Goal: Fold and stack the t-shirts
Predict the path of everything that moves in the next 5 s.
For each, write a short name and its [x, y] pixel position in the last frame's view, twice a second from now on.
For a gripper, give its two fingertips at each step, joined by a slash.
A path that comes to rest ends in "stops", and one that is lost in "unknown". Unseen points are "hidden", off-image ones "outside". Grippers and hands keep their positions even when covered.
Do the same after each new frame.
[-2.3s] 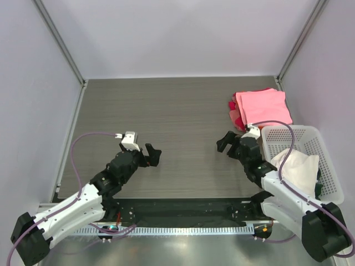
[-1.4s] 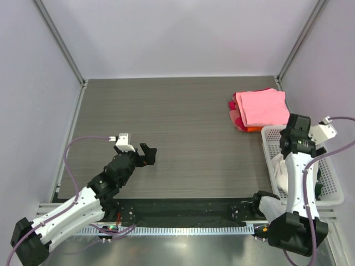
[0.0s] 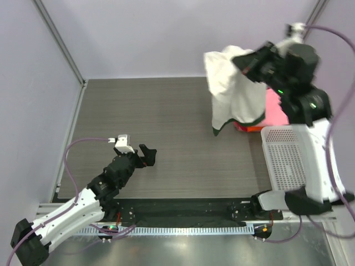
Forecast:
white and green t-shirt: [234, 89] [162, 130] [165, 150] [165, 152] [165, 152] [172, 144] [174, 142] [172, 142] stops
robot's left gripper: [138, 150]/[155, 149] [124, 149]/[141, 145] [123, 153]/[141, 147] [121, 156]/[133, 143] [130, 150]/[134, 146] [127, 144]/[127, 144] [122, 141]/[124, 139] [118, 137]/[129, 126] [129, 127]/[136, 120] [134, 124]/[134, 124] [129, 113]/[129, 113]
robot's right gripper: [233, 61]/[233, 61] [183, 97]/[197, 99] [187, 145]/[199, 143] [158, 152]/[169, 147] [158, 148]/[159, 148] [215, 108]/[221, 111] [201, 119]/[212, 121] [205, 136]/[215, 137] [205, 134]/[215, 136] [203, 136]/[215, 138] [203, 134]/[203, 134]

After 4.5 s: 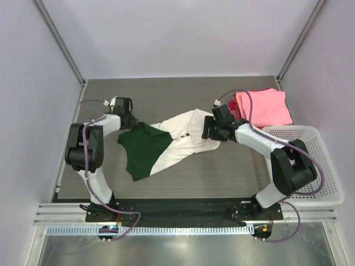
white and green t-shirt: [170, 142] [171, 141] [172, 139] [173, 140] [173, 140] [173, 140] [173, 139] [170, 127] [166, 105] [156, 112] [160, 123]
robot's left gripper: [134, 124]/[134, 124] [129, 113]/[129, 113] [130, 118]/[130, 118] [131, 126]/[131, 126] [131, 135]/[131, 135] [131, 134]/[131, 134] [127, 126]/[127, 126] [103, 95]/[103, 95] [86, 56]/[86, 56] [24, 61]/[24, 61] [88, 13]/[88, 13]
robot's right gripper: [203, 137]/[214, 138] [203, 133]/[203, 133] [212, 92]/[218, 96] [190, 133]/[198, 132] [192, 144]/[198, 141] [199, 141]/[199, 141] [220, 115]/[221, 115] [234, 99]/[234, 100] [241, 84]/[241, 84] [265, 76]/[266, 76] [231, 59]/[231, 60]

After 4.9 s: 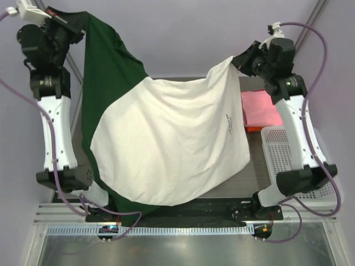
white and green t-shirt: [161, 130] [152, 75] [164, 77] [169, 122] [170, 125] [169, 122] [169, 120] stops
robot's left gripper: [85, 11]/[85, 10] outside [95, 64]/[95, 64] [109, 127]/[109, 127] [108, 125]/[109, 125] [114, 94]/[114, 94] [128, 87]/[128, 87] [134, 82]/[134, 82] [117, 94]/[131, 83] [114, 146]/[124, 130] [113, 157]/[118, 142]
robot's right gripper: [233, 60]/[233, 60] [248, 12]/[248, 13] [228, 89]/[228, 90] [226, 131]/[227, 131] [230, 145]/[230, 145] [233, 131]/[233, 131] [233, 130]/[233, 130] [234, 122]/[234, 123] [234, 132]/[240, 137] [234, 142]/[238, 149] [234, 141]/[234, 141]

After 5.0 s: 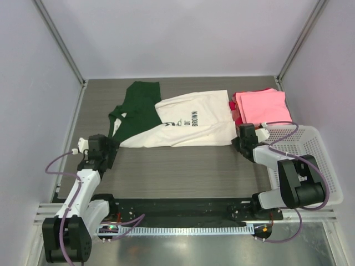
white and green t-shirt: [170, 119] [170, 119] [169, 115] [167, 106] [164, 98] [165, 113] [162, 79] [165, 87] [169, 122] [171, 131] [171, 131]
robot's left gripper: [113, 157]/[118, 142] [114, 151]/[118, 140] [115, 142]/[115, 141] [107, 113]/[108, 113] [72, 74]/[73, 74] [85, 67]/[86, 67] [82, 31]/[82, 31] [105, 96]/[105, 96] [106, 143]/[106, 142] [94, 163]/[99, 144] [102, 119]/[110, 102]
robot's right gripper: [234, 142]/[234, 142] [234, 137]/[234, 137] [235, 137]/[235, 137] [234, 108]/[234, 108] [254, 73]/[254, 73] [248, 58]/[248, 58] [251, 35]/[251, 35] [231, 100]/[231, 100] [236, 136]/[236, 136] [243, 135]/[249, 142] [230, 100]/[238, 104]

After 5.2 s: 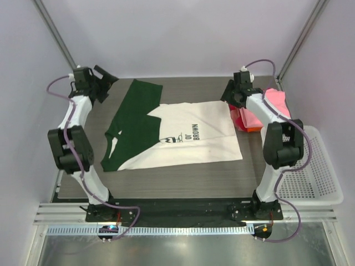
white and green t-shirt: [171, 131] [171, 131] [171, 131] [171, 131] [171, 131] [171, 132] [171, 132] [171, 137] [172, 143] [174, 146] [172, 147]
robot's left gripper: [109, 94]/[117, 79] [122, 89]/[130, 77] [129, 88]/[138, 78] [137, 84]/[137, 84] [136, 82]/[136, 82] [132, 74]/[132, 74] [131, 83]/[131, 83] [125, 100]/[125, 100] [121, 123]/[121, 123] [119, 146]/[125, 143] [116, 144]/[127, 134]
robot's right gripper: [223, 100]/[232, 104] [219, 100]/[228, 104] [222, 101]/[226, 102] [222, 102]/[223, 102] [223, 103]/[223, 103] [224, 100]/[224, 101] [226, 106]/[226, 106] [228, 114]/[229, 114] [233, 127]/[234, 128] [233, 133]/[244, 140] [185, 121]/[193, 123]

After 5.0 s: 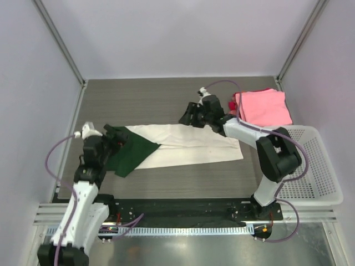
robot's left gripper: [116, 142]/[127, 131] [124, 131]/[135, 117] [121, 136]/[131, 122] [119, 136]/[129, 122] [115, 135]/[126, 121] [102, 138]/[111, 120] [101, 140]/[109, 122] [102, 143]/[110, 125] [103, 146]/[112, 128] [108, 149]/[119, 132] [121, 154]/[131, 138]
robot's right gripper: [180, 122]/[188, 123] [142, 139]/[148, 138] [141, 147]/[146, 146] [154, 171]/[158, 168] [148, 168]/[154, 161] [145, 172]/[152, 161] [143, 172]/[146, 165] [146, 164]/[146, 164] [150, 157]/[151, 156] [151, 155]/[157, 153] [152, 154]/[158, 151]

